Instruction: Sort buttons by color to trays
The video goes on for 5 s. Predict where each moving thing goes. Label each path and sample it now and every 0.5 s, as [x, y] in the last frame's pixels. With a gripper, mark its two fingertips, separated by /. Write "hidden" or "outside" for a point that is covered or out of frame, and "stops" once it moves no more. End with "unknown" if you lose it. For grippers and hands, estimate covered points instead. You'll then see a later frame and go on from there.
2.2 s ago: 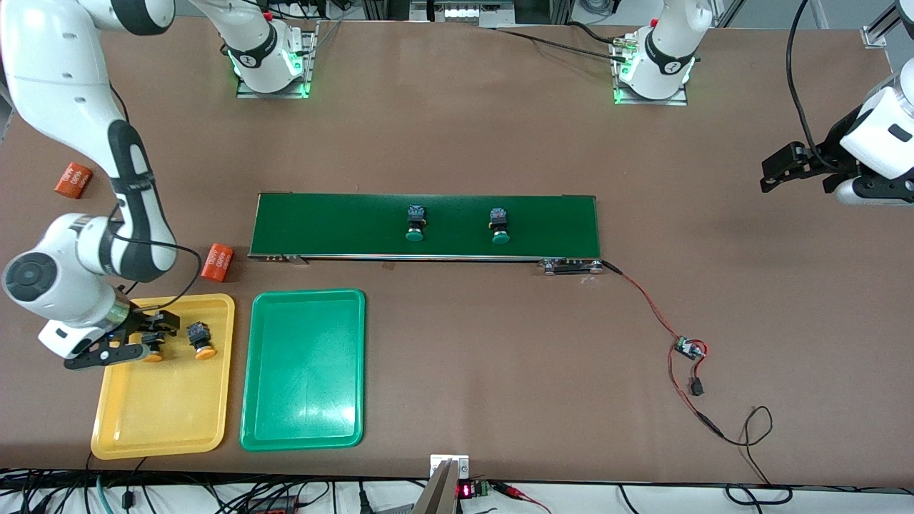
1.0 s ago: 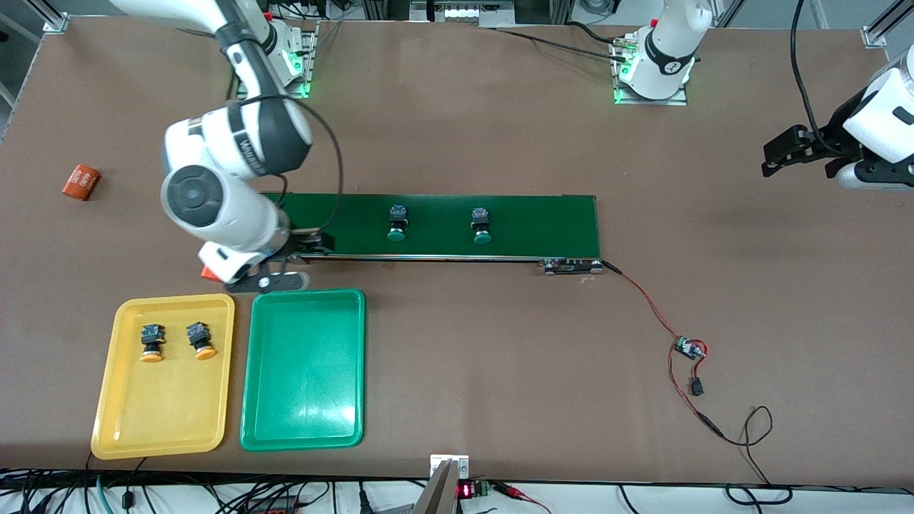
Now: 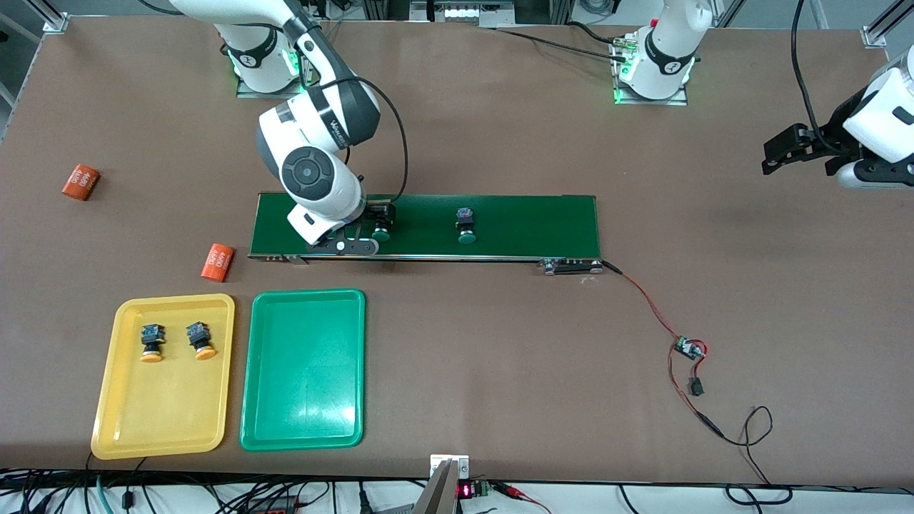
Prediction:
green push button: [381, 223] [374, 223] [366, 224] [358, 226] [340, 248] [296, 306] [294, 334] stops
green push button: [466, 226] [457, 226] [449, 226] [442, 226] [434, 226] [425, 226] [418, 226] [410, 226] [402, 226] [394, 226] [386, 226]
robot's right gripper: [340, 216]/[381, 218] [344, 218]/[383, 220] [347, 222]/[384, 223] [357, 223]/[373, 224] [342, 252]/[360, 253] [285, 320]/[304, 319] [280, 340]/[298, 337] [266, 337]/[306, 332] [282, 283]/[326, 280] [339, 230]/[382, 231] [350, 214]/[391, 215]

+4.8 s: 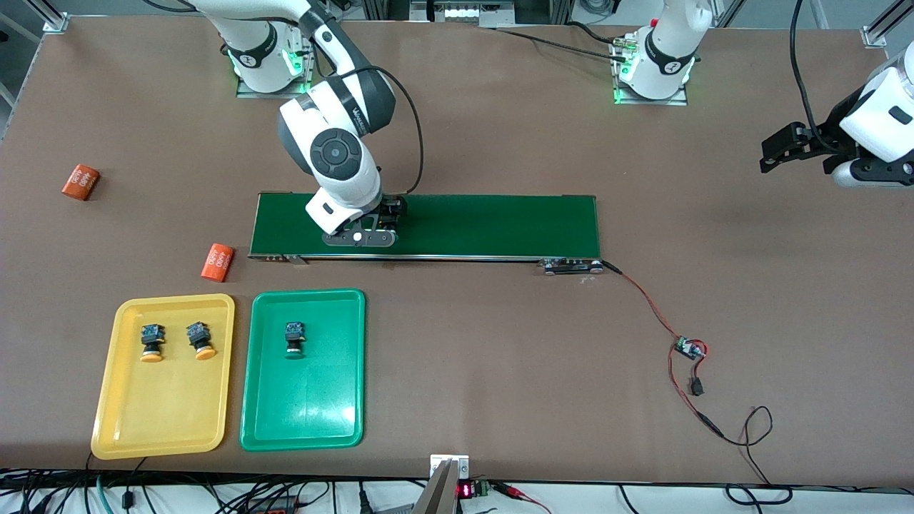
green push button: [388, 226] [381, 226] [374, 226] [368, 225] [354, 242] [336, 291] [326, 339] [326, 343] stops
robot's right gripper: [350, 215]/[391, 217] [353, 216]/[392, 217] [354, 220]/[391, 222] [362, 222]/[380, 223] [356, 247]/[374, 248] [319, 301]/[337, 301] [320, 334]/[337, 335] [307, 344]/[337, 344] [274, 323]/[318, 325] [168, 291]/[219, 295] [68, 242]/[127, 243]

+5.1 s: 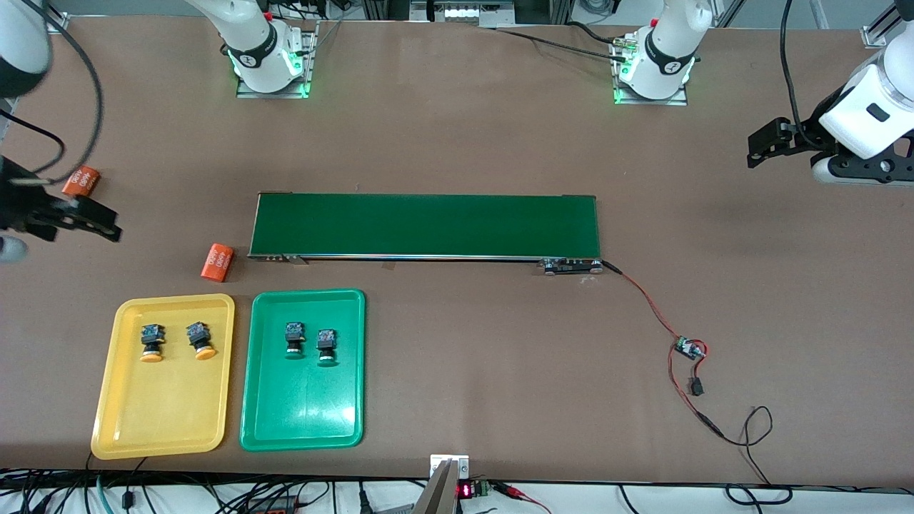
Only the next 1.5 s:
robot's right gripper: [57, 235]/[116, 236] [51, 197]/[108, 197] [49, 187]/[106, 187] [55, 179]/[111, 179]

